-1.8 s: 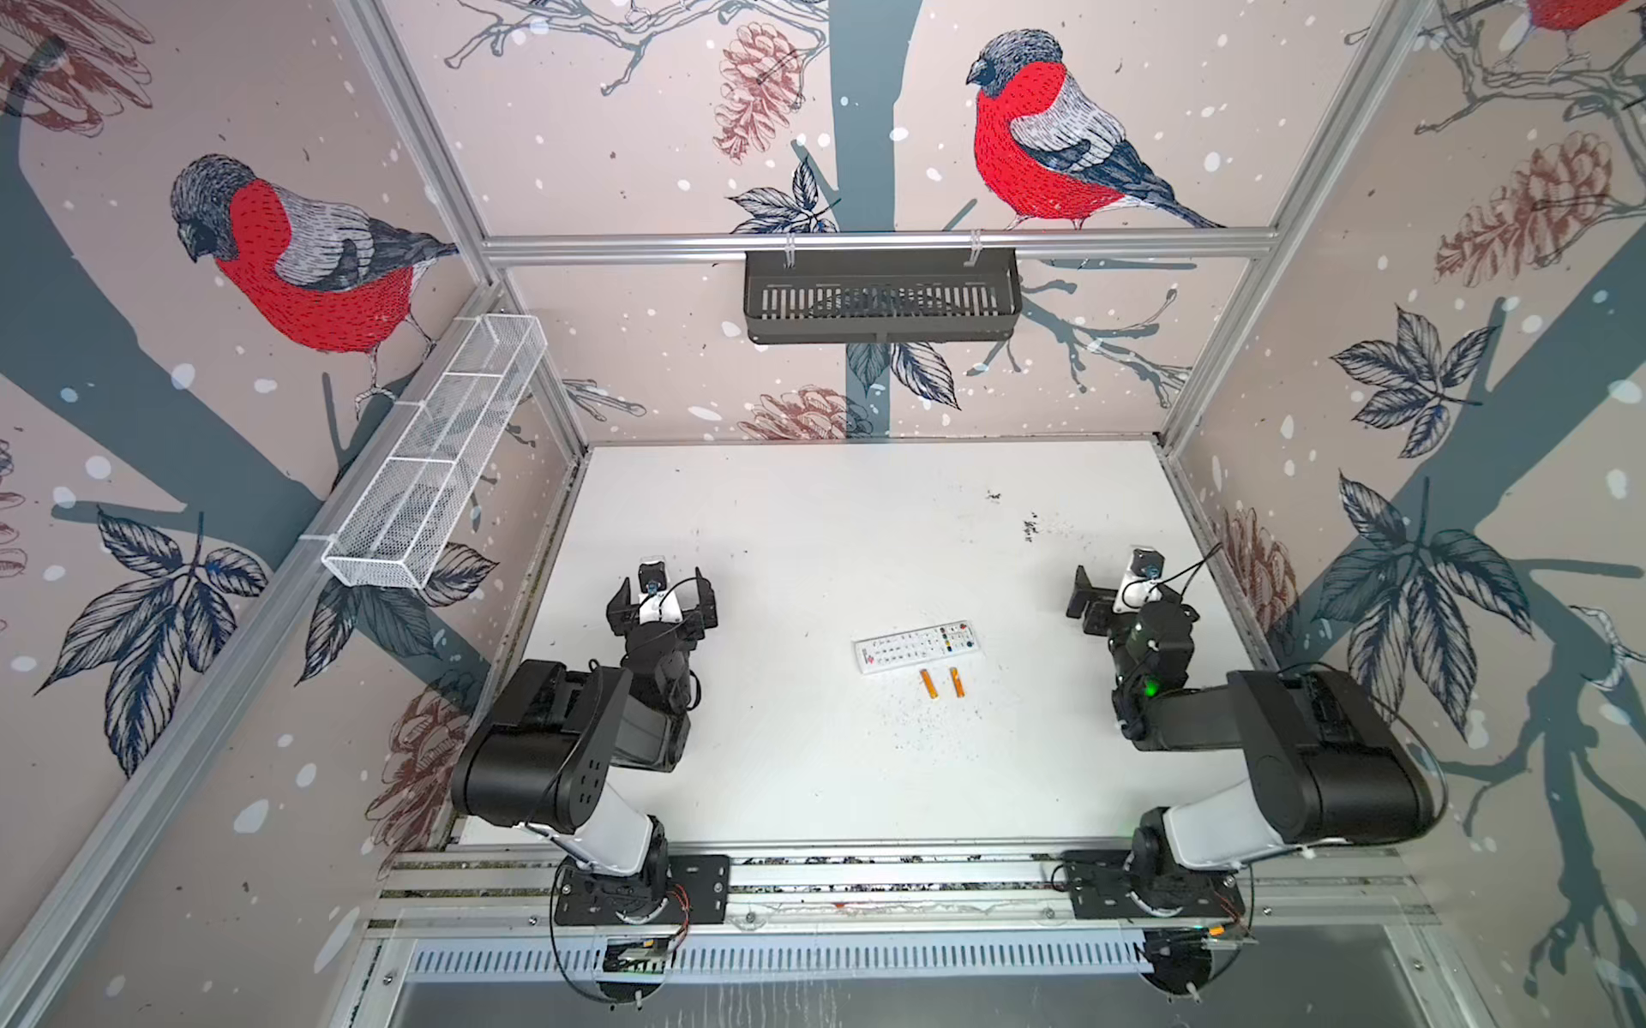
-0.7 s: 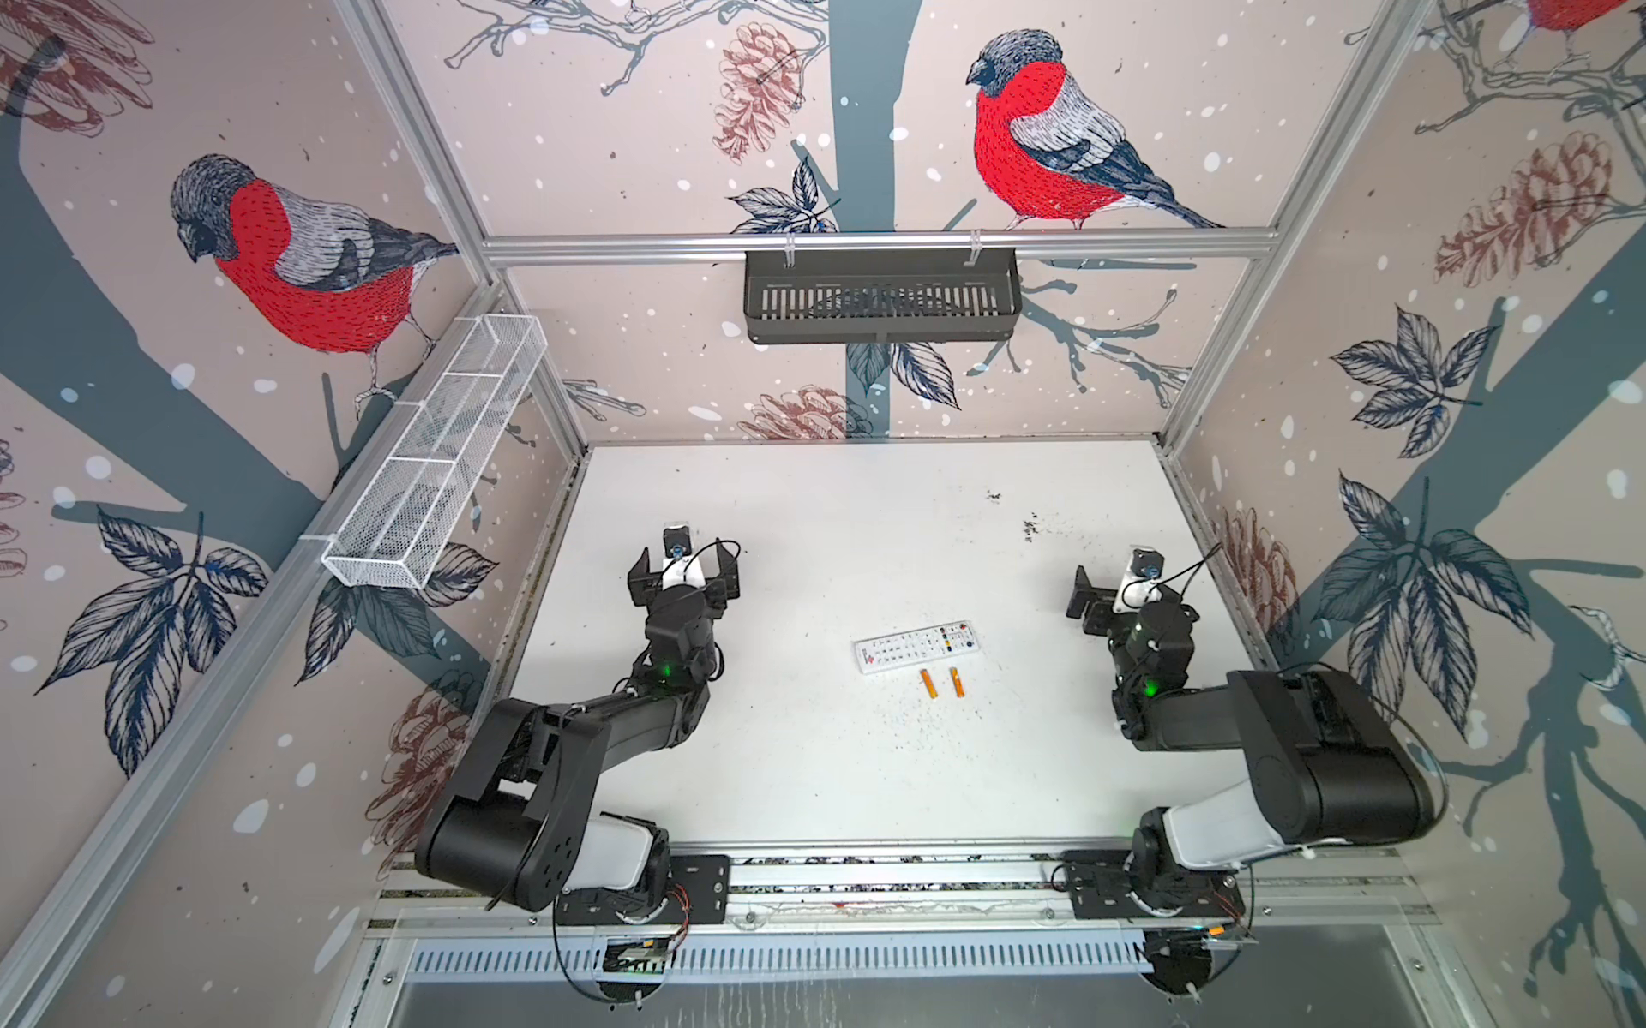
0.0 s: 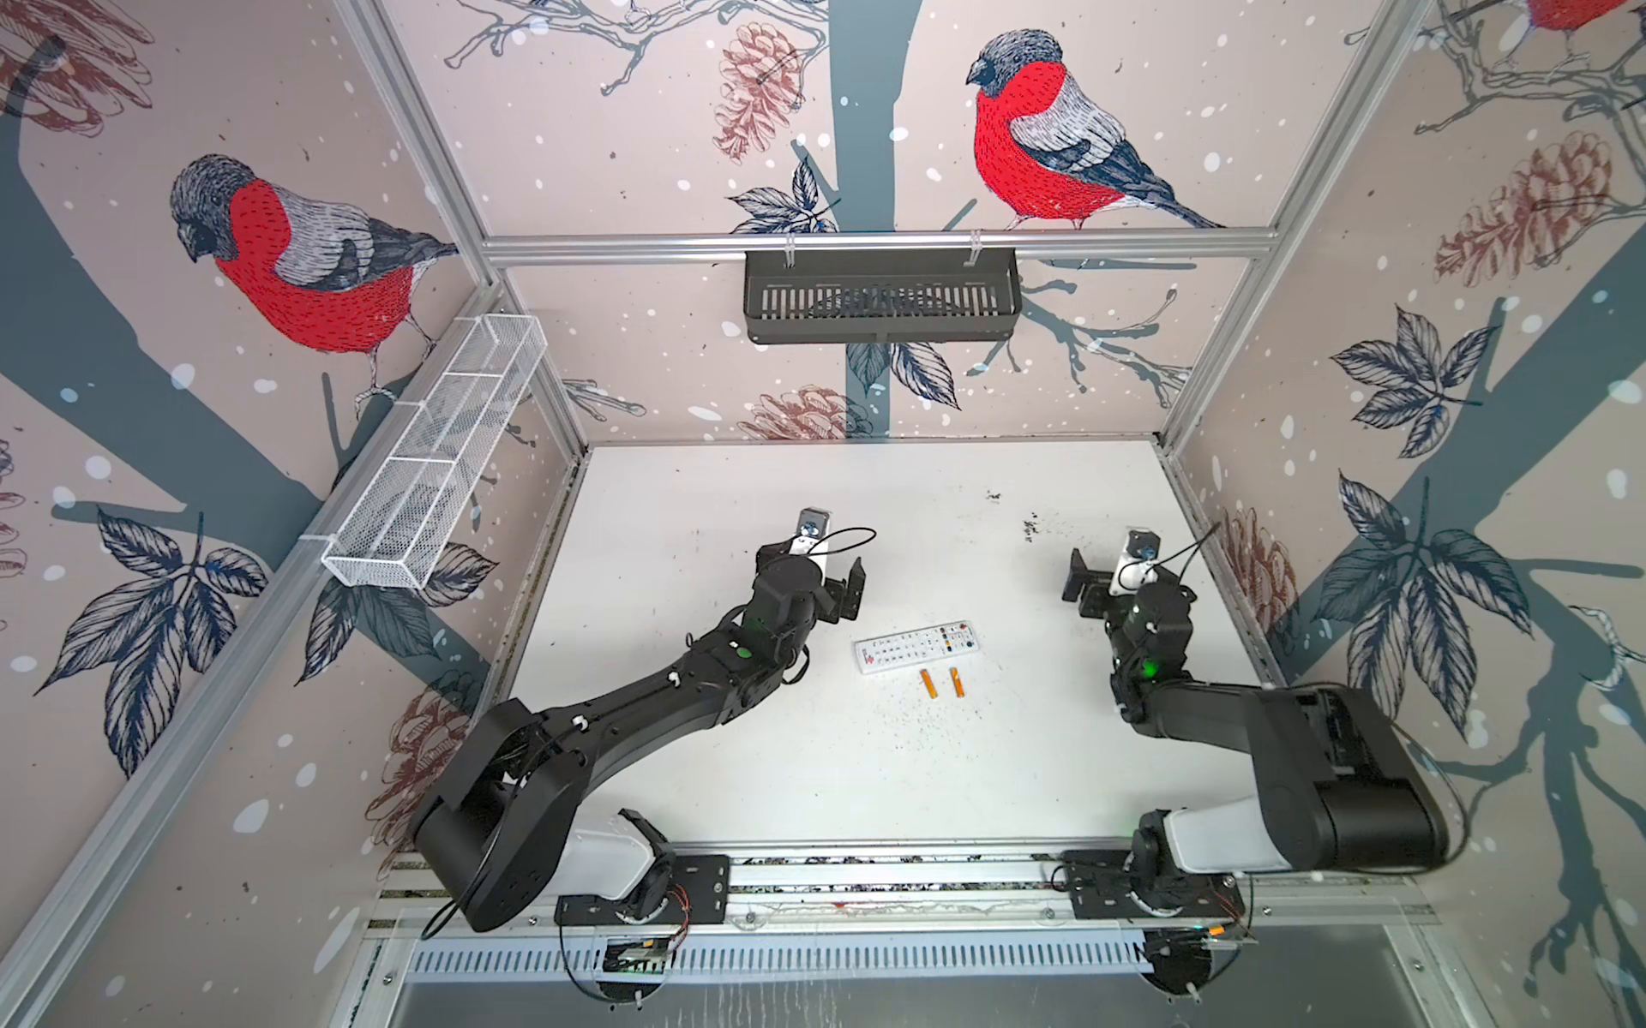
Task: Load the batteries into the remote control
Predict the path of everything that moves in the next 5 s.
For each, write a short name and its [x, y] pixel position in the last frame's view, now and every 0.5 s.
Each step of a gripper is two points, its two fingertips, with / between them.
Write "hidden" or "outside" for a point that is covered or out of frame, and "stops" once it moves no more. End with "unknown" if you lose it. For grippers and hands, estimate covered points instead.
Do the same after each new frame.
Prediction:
white remote control: [916, 648] [916, 648] [914, 641] [900, 620] [887, 619] [875, 621] [871, 619] [862, 621] [855, 617] [863, 611] [872, 616]
robot's left gripper: [792, 542]/[856, 558] [851, 589]/[905, 614] [871, 605]/[922, 627] [861, 600]/[912, 620] [831, 591]/[885, 607] [849, 577]/[902, 597] [870, 581]/[908, 598] [877, 578]/[899, 588] [876, 561]/[904, 574] [884, 558]/[902, 573] [892, 556]/[892, 580]
robot's right gripper: [1077, 553]/[1142, 559] [1007, 568]/[1065, 578] [977, 663]/[994, 666] [920, 636]/[936, 637] [900, 616]/[926, 617] [956, 599]/[1007, 601] [985, 602]/[1043, 599] [983, 630]/[1038, 622] [943, 645]/[989, 627] [898, 664]/[916, 622] [859, 670]/[864, 617]

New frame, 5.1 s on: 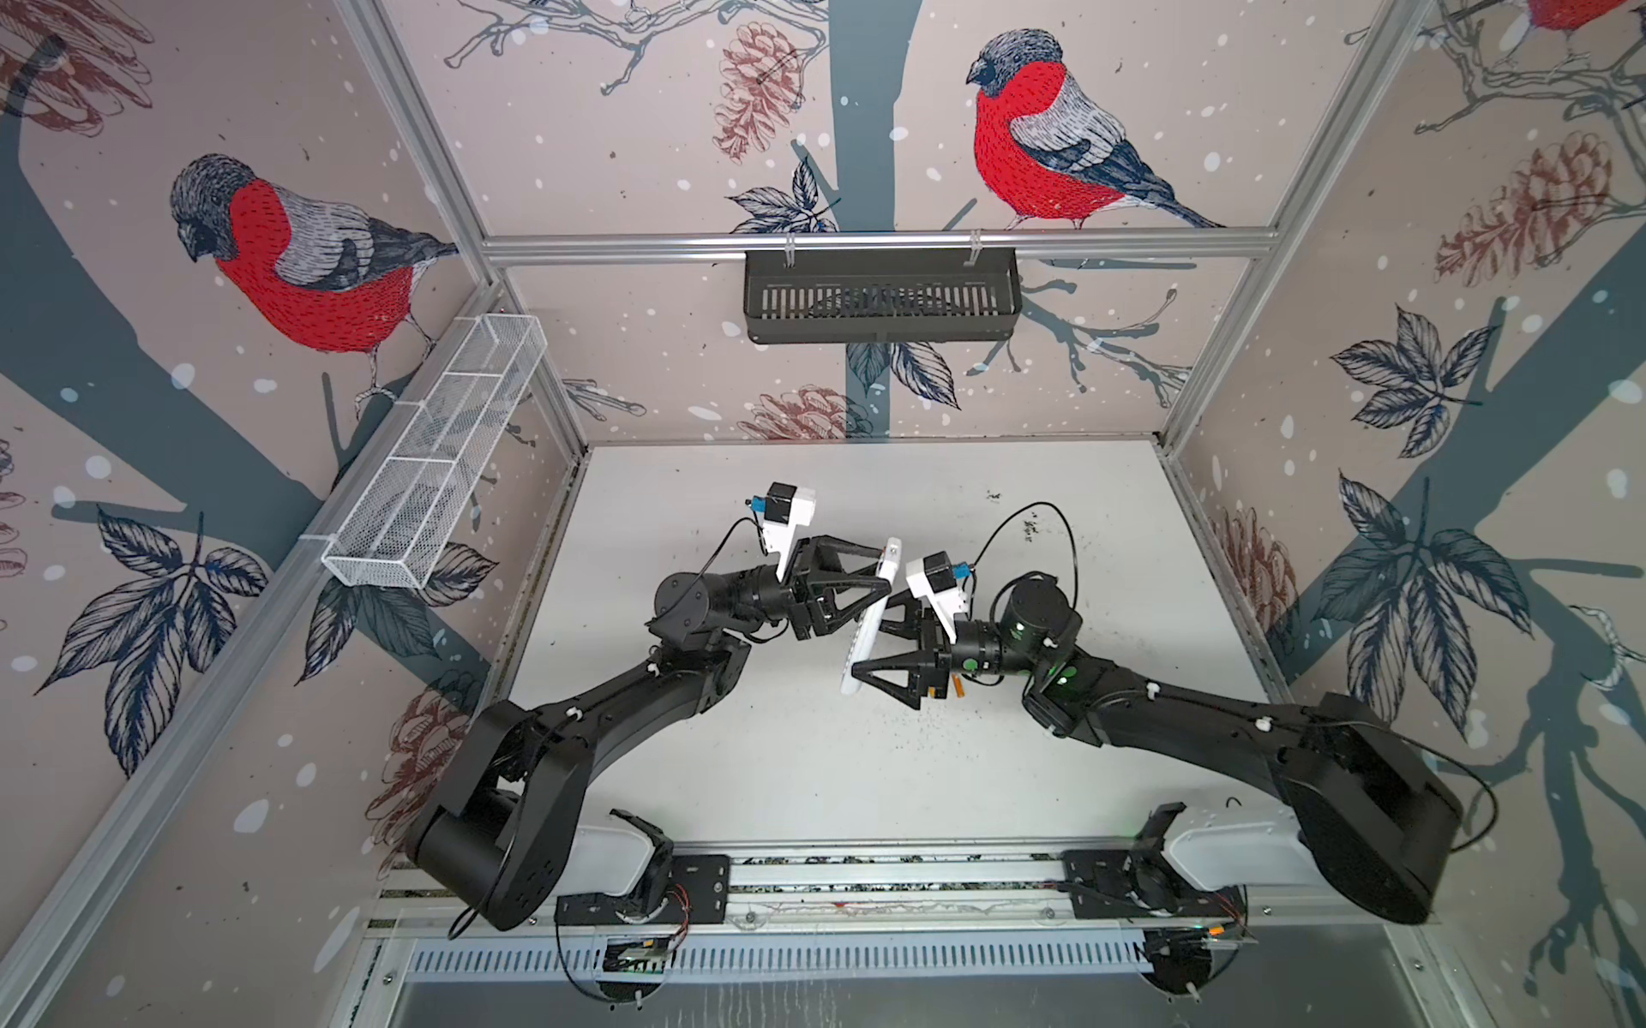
white remote control: [872, 617] [861, 607] [857, 580] [859, 571] [856, 574] [851, 581] [826, 607] [804, 615] [789, 615] [775, 618] [777, 622]
white battery cover: hidden hidden hidden [859, 607] [864, 607] [864, 614] [848, 640] [832, 646] [817, 643] [803, 644] [805, 651]
robot's left gripper: [891, 559]/[888, 584] [881, 554]/[877, 584] [867, 541]/[879, 575] [853, 544]/[877, 561] [857, 543]/[872, 554] [855, 550]/[863, 555] [823, 586]/[831, 587] [794, 587]/[801, 587] [780, 589]/[787, 589] [766, 592]/[774, 590] [760, 601]/[768, 599]
robot's right gripper: [854, 668]/[856, 617] [847, 656]/[848, 627] [839, 627]/[849, 603] [845, 613]/[868, 594] [848, 622]/[872, 601] [849, 630]/[886, 597] [858, 602]/[901, 592] [826, 611]/[867, 609] [806, 616]/[847, 615] [791, 619]/[831, 620] [801, 627]/[847, 630]

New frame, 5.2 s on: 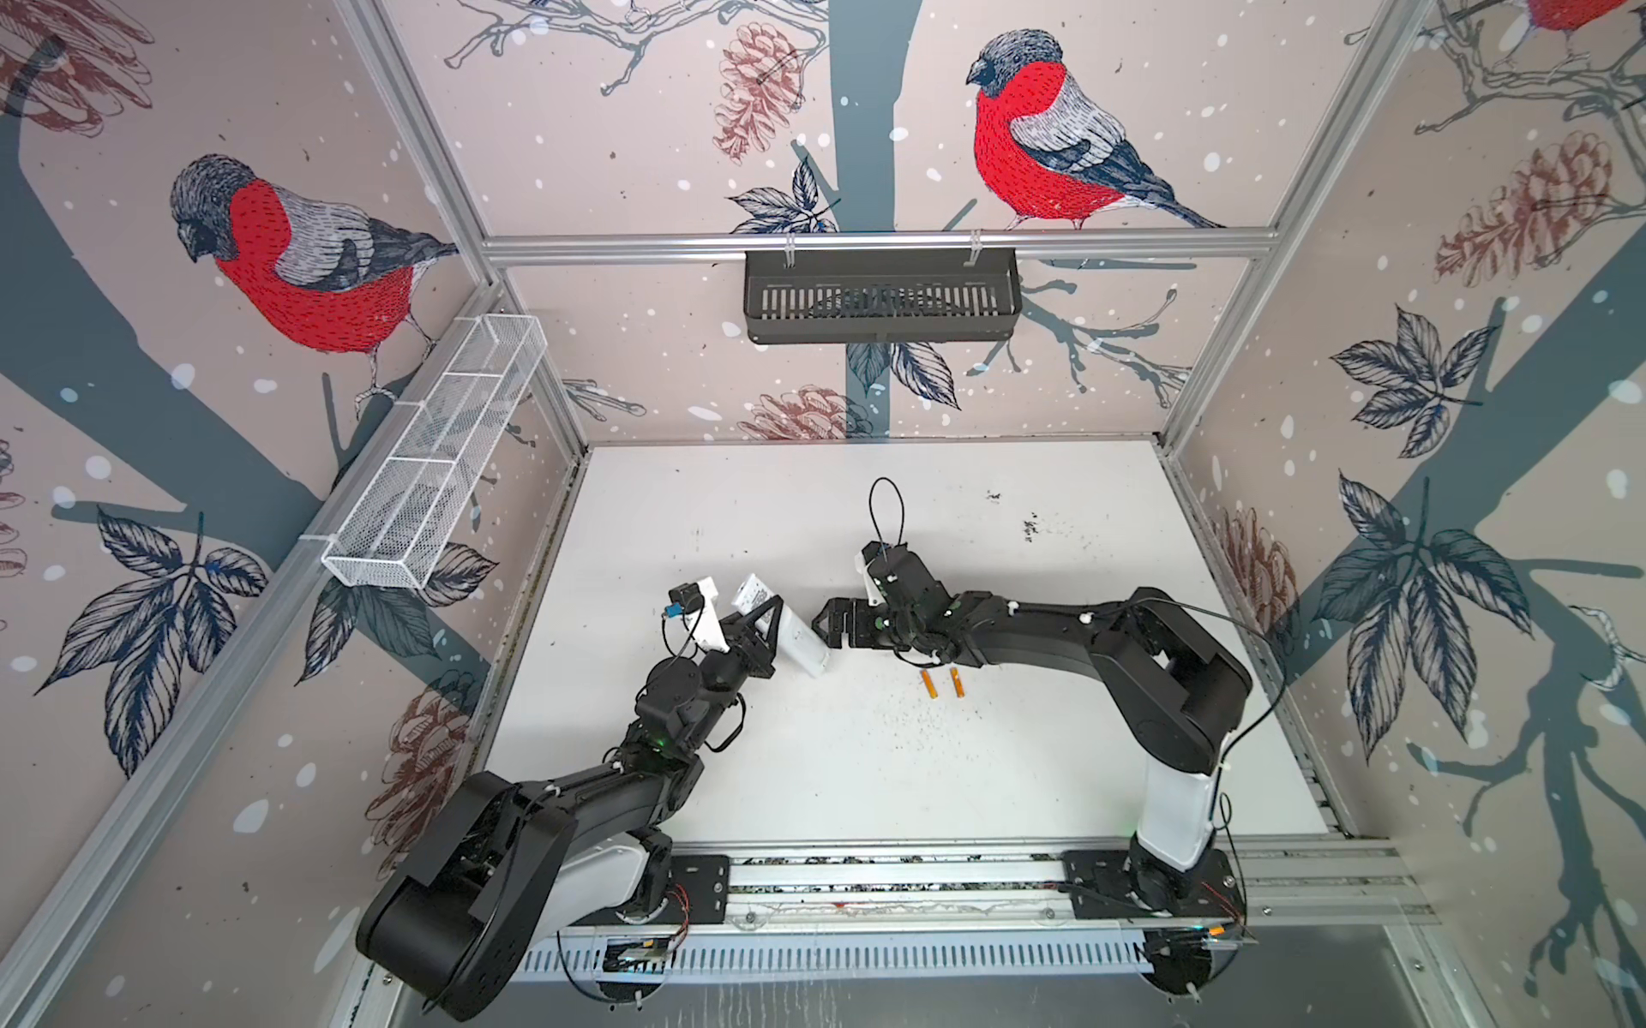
robot's left gripper: [772, 599]/[781, 599] [770, 597]/[778, 597] [768, 613]/[777, 612] [765, 629]/[772, 626] [760, 631]/[768, 628] [755, 629]/[764, 625] [772, 619]/[782, 618] [773, 622]/[783, 621] [766, 620]/[777, 618] [762, 615]/[772, 613] [775, 611]/[786, 611]

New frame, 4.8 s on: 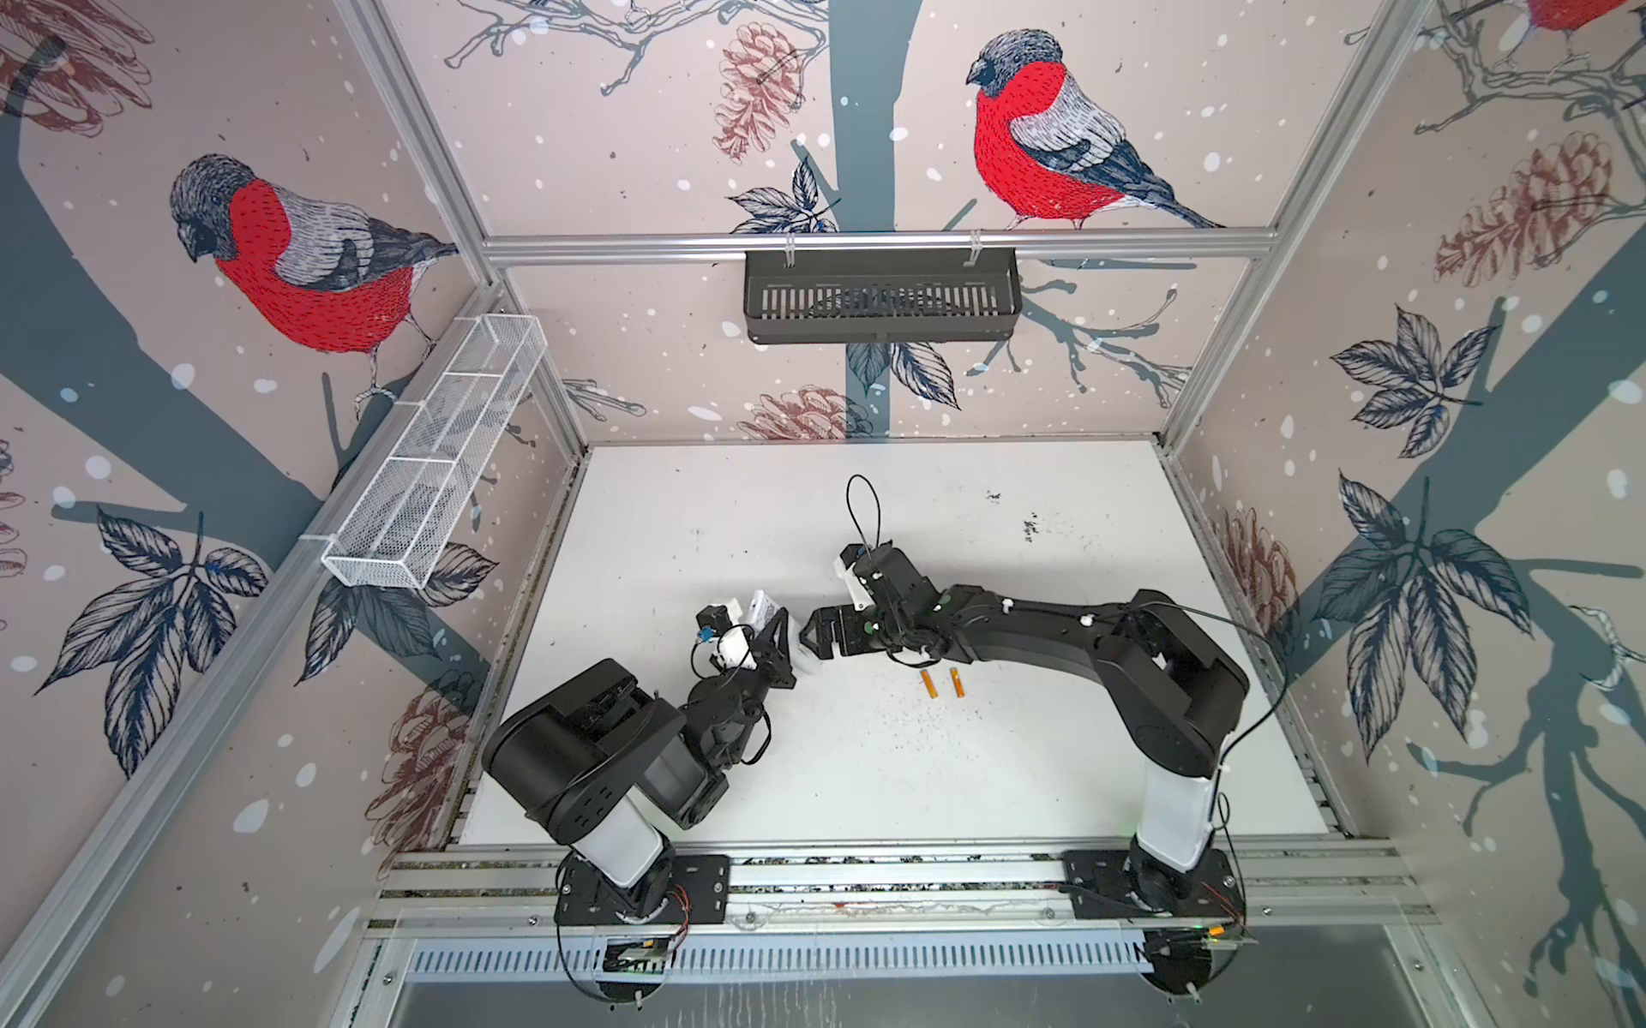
white remote control: [784, 635] [787, 632] [787, 632] [790, 632] [813, 609] [810, 609] [802, 608] [797, 607] [797, 607] [800, 607] [817, 604]
white battery cover: [808, 658] [810, 655] [821, 651] [846, 650] stops
robot's left gripper: [773, 612]/[784, 612] [776, 611]/[787, 611] [777, 611]/[788, 611] [780, 612]/[791, 612] [799, 581]/[810, 582] [803, 584]/[814, 586] [790, 579]/[801, 581] [788, 578]/[800, 579] [791, 579]/[802, 580] [792, 578]/[803, 579] [812, 571]/[823, 573]
robot's right gripper: [804, 637]/[854, 630] [813, 635]/[864, 627] [812, 622]/[863, 613] [831, 623]/[882, 615] [899, 649]/[946, 639] [953, 669]/[989, 663] [979, 687]/[1012, 683] [956, 695]/[981, 689] [954, 694]/[971, 690] [955, 694]/[964, 692] [947, 688]/[954, 684]

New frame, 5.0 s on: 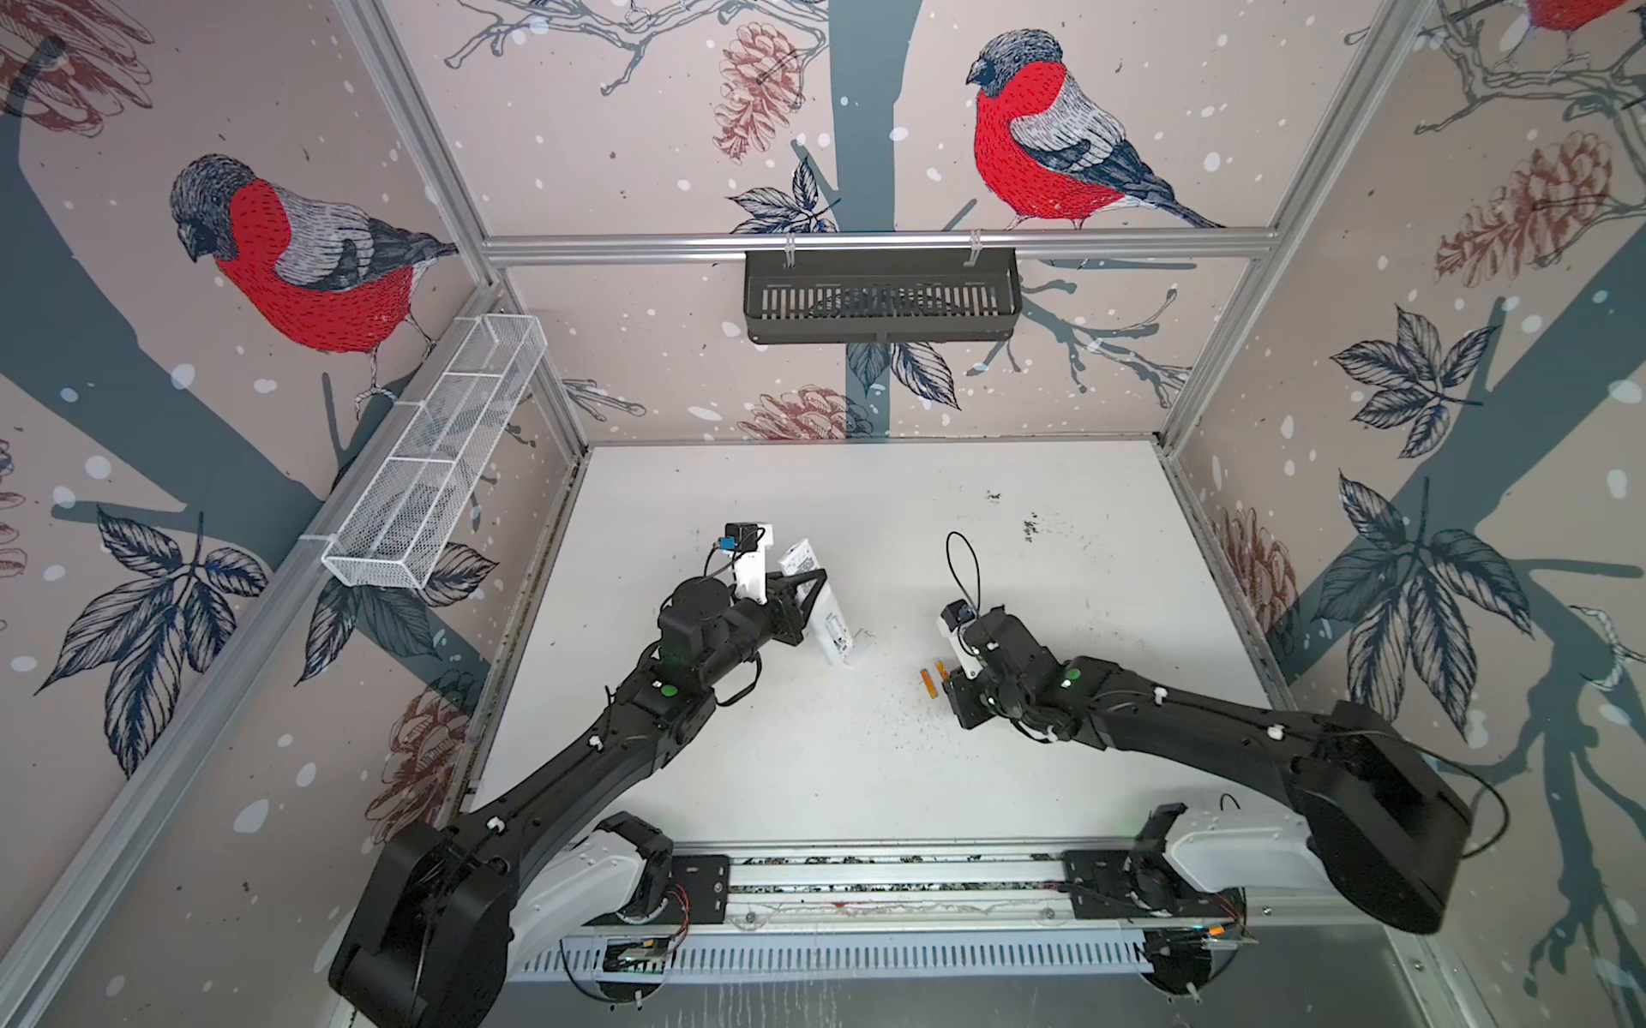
orange battery: [944, 673] [905, 669] [872, 651] [855, 651] [850, 648] [843, 648] [839, 646] stops
robot's right gripper: [945, 687]/[951, 684] [907, 680]/[912, 674] [872, 663]/[877, 657] [858, 666]/[865, 661] [854, 660]/[860, 655] [849, 656]/[856, 651] [842, 665]/[849, 660] [843, 654]/[850, 650] [833, 648]/[845, 641] [832, 642]/[848, 633] [840, 650]/[864, 632]

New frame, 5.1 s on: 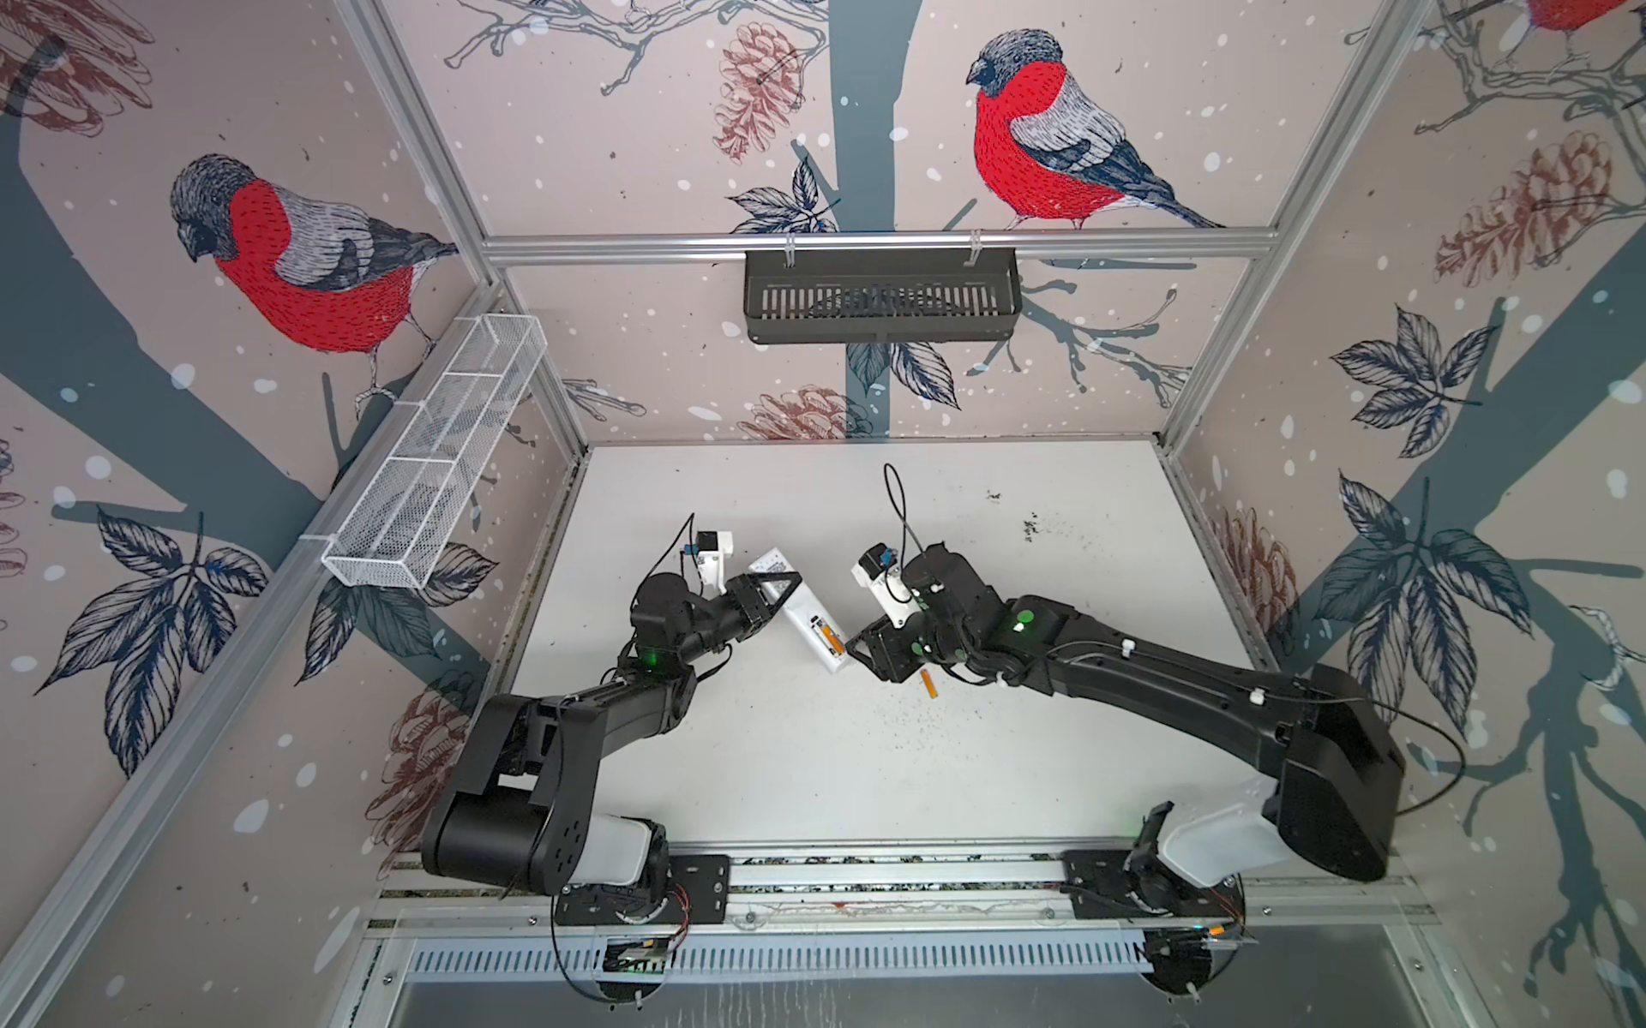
orange battery: [831, 640] [831, 639] [830, 638] [828, 640] [826, 636] [823, 633] [827, 639] [837, 640] [831, 643] [813, 648] [798, 657]
robot's right gripper: [847, 648]/[872, 631] [839, 651]/[851, 641] [833, 653]/[843, 645] [834, 653]/[842, 646] [831, 649]/[837, 644] [829, 640]/[834, 637] [854, 637]/[869, 625] [840, 654]/[868, 631] [862, 645]/[894, 625] [892, 655]/[924, 640] [913, 674]/[935, 664]

